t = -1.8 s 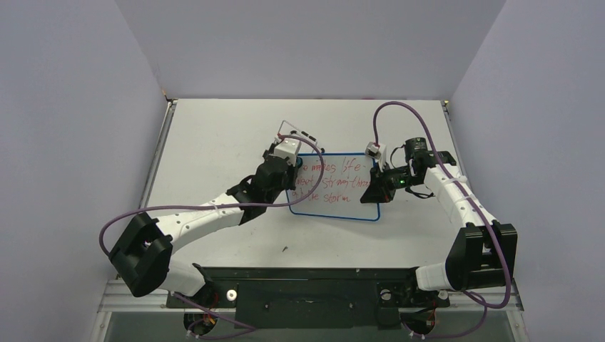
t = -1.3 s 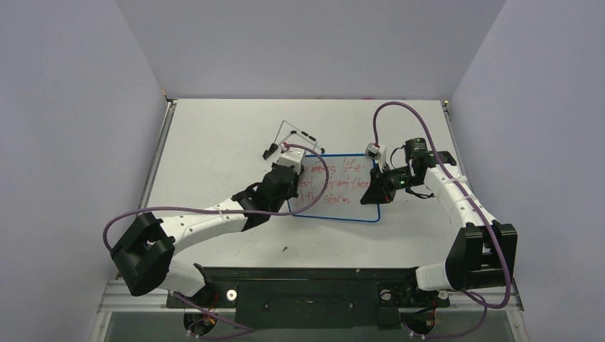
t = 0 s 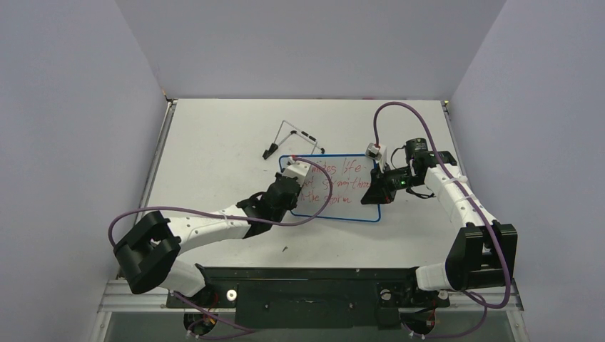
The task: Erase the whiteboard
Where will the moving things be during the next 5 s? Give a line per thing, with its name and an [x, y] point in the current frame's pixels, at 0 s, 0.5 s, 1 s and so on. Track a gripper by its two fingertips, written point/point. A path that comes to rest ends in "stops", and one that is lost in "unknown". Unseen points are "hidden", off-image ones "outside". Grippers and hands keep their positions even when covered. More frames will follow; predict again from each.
small blue eraser: [299, 180] [298, 182] [298, 183] [296, 178] [295, 182] [296, 172] [295, 168] [295, 167] [296, 172] [300, 179] [303, 182]

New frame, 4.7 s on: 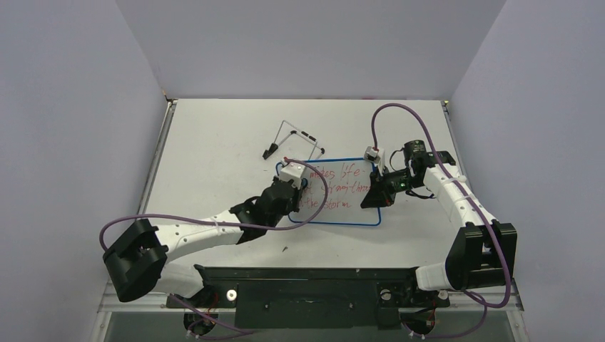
small blue eraser: [302, 182] [304, 182] [305, 181] [306, 180] [306, 179] [306, 176] [308, 176] [309, 175] [311, 181] [310, 173] [311, 178]
robot's left gripper: [296, 187]/[300, 189] [290, 176]/[294, 178] [301, 185]/[305, 187] [297, 176]/[301, 178] [300, 184]/[304, 186] [300, 179]/[305, 181] [308, 186]/[312, 189] [304, 179]/[308, 181] [306, 184]/[310, 186] [303, 175]/[307, 176] [309, 184]/[313, 186]

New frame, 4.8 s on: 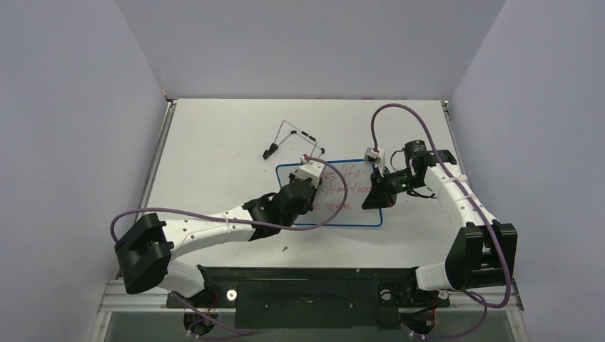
small blue eraser: [315, 181] [304, 172] [306, 175] [309, 179] [311, 178] [301, 176] [292, 178] [305, 187] [315, 183] stops
robot's left gripper: [309, 185]/[313, 186] [297, 175]/[301, 176] [300, 185]/[305, 187] [302, 181]/[307, 183] [308, 175]/[312, 177] [299, 182]/[303, 184] [279, 179]/[284, 181] [302, 190]/[306, 192] [311, 182]/[315, 184] stops

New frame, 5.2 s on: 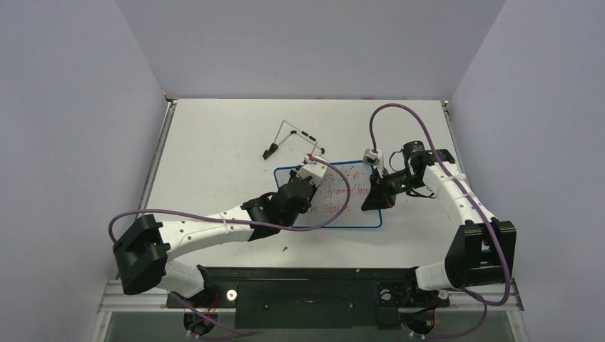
small blue eraser: [309, 176] [315, 186] [313, 175] [315, 183] [314, 180] [311, 177] [311, 182] [317, 185] [325, 182] [318, 181] [316, 187]
robot's left gripper: [306, 178]/[311, 180] [312, 188]/[316, 191] [314, 177]/[318, 180] [316, 191]/[320, 194] [314, 177]/[317, 180] [316, 192]/[319, 195] [311, 181]/[314, 184] [308, 185]/[312, 187] [318, 183]/[323, 185] [316, 184]/[321, 186] [313, 189]/[318, 191]

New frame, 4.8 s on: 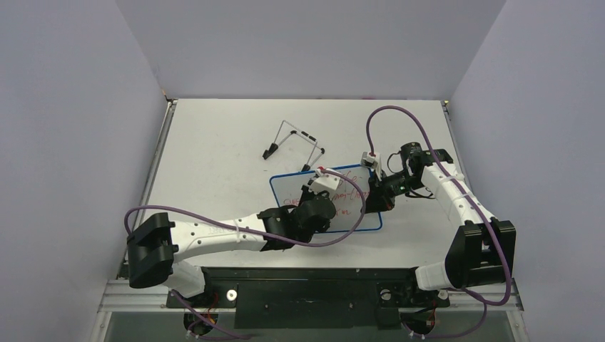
small blue eraser: [321, 191] [311, 184] [311, 185] [323, 191] [320, 183] [317, 188] [322, 186] [329, 184] [320, 181] [325, 195] [321, 195]

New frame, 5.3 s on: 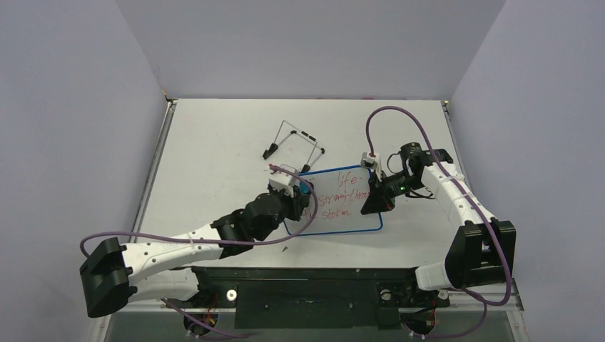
blue-framed whiteboard: [327, 200] [330, 187] [329, 182] [320, 188] [320, 182] stops
small blue eraser: [305, 188] [303, 189] [325, 190] [322, 185] [328, 177] [326, 168] [325, 160] [323, 167] [320, 171] [325, 164] [319, 158]
robot's left gripper: [304, 193]/[308, 195] [300, 195]/[303, 196] [322, 195]/[326, 197] [319, 189]/[323, 191] [325, 182]/[329, 183] [322, 170]/[327, 171] [324, 162]/[329, 163] [323, 164]/[328, 166] [322, 172]/[327, 173] [328, 163]/[333, 165] [322, 162]/[327, 163]
robot's right gripper: [361, 211]/[361, 210] [360, 202]/[361, 202] [360, 197]/[360, 196] [354, 201]/[354, 200] [350, 199]/[351, 197] stops

